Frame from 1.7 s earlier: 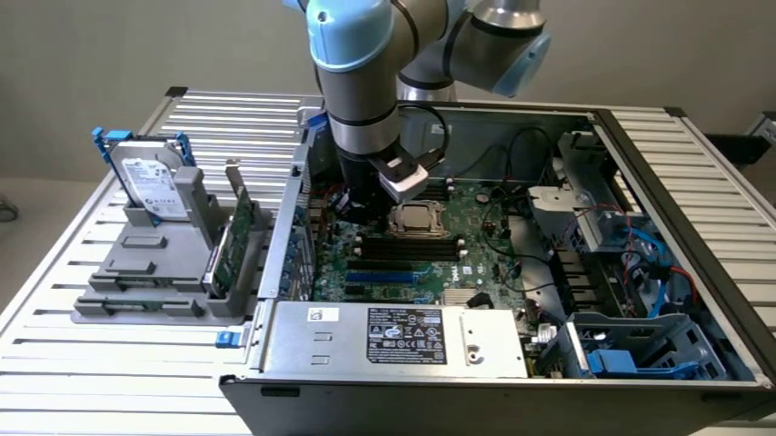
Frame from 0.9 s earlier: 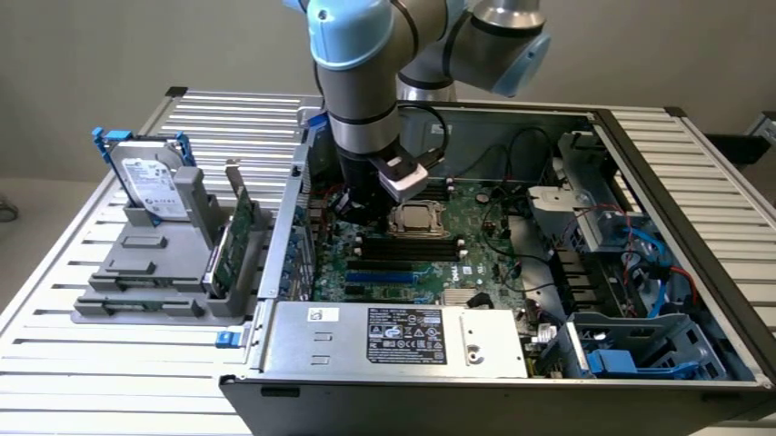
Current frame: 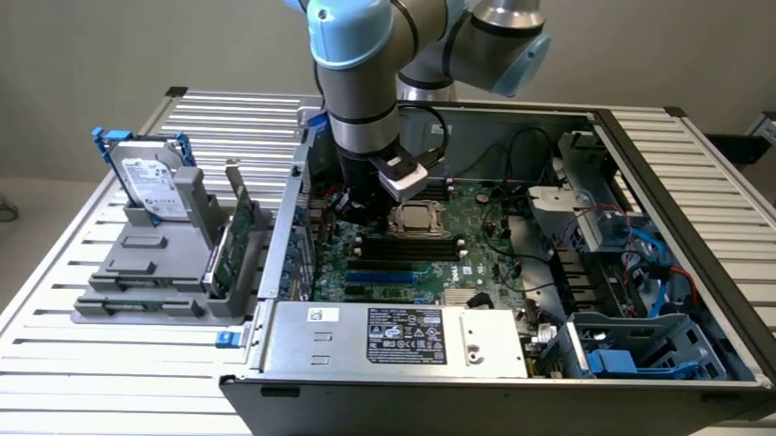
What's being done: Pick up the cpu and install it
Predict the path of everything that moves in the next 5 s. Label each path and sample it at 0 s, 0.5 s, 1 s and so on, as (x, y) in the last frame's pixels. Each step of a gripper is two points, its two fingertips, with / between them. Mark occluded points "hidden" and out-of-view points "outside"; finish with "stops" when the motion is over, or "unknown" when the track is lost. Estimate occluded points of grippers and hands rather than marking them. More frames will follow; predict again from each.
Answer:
gripper: (380, 230)/(381, 230) (381, 230)/(381, 230) (381, 228)/(381, 228) (381, 226)/(381, 225) (381, 226)/(381, 226) (381, 223)/(381, 223) (382, 213)/(382, 213) (383, 206)/(384, 206) (387, 205)/(387, 205) stops

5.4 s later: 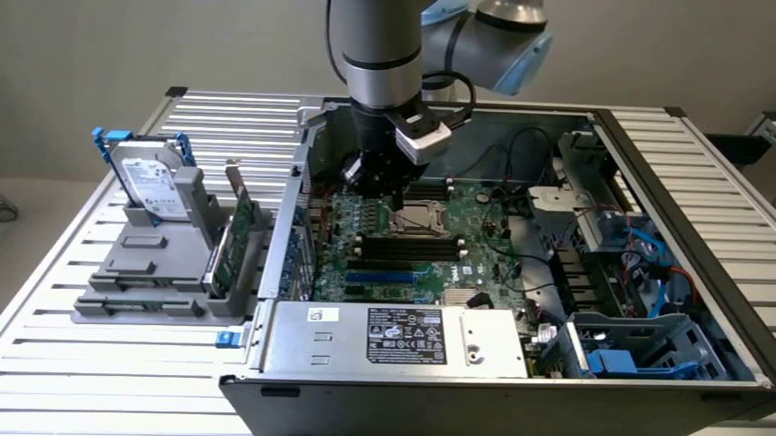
gripper: (396, 206)/(396, 206) (396, 211)/(397, 211) (397, 214)/(398, 214) (397, 218)/(398, 218) (396, 223)/(396, 223) stops

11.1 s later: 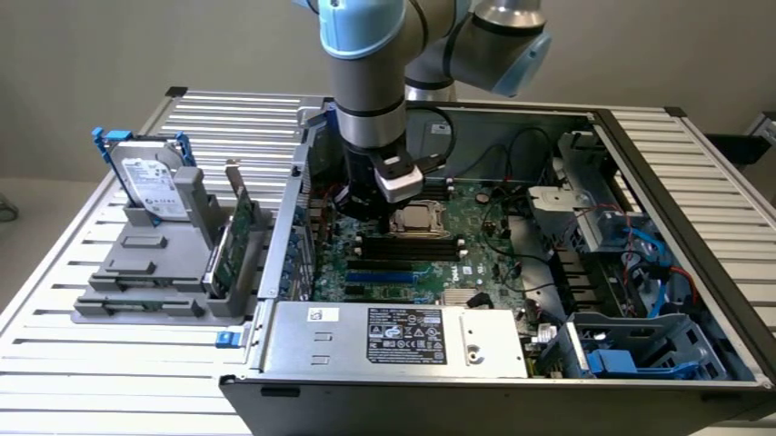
gripper: (383, 229)/(383, 229) (383, 222)/(383, 222) (384, 212)/(384, 212) (386, 200)/(386, 200) (390, 196)/(391, 195) (395, 197)/(395, 197) (397, 207)/(397, 207) (401, 209)/(402, 208) (401, 211)/(402, 211) stops

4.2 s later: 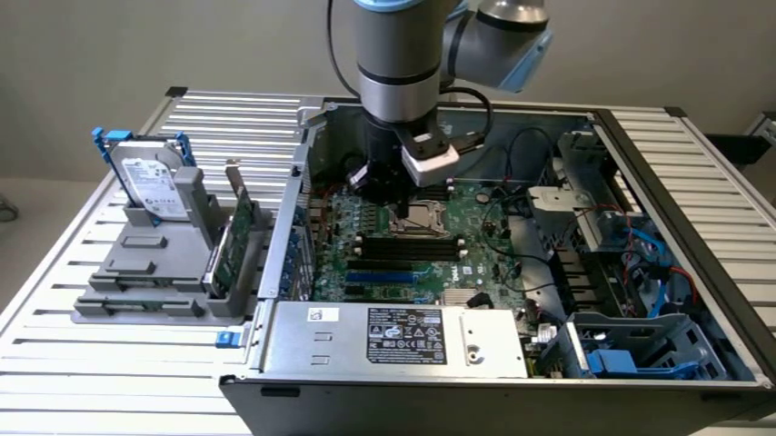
gripper: (401, 213)/(402, 213) (397, 214)/(397, 214) (397, 210)/(398, 210) (398, 212)/(398, 212) (397, 216)/(398, 215) (396, 218)/(396, 218) (394, 220)/(394, 219) (392, 221)/(393, 221) (392, 223)/(392, 223) stops

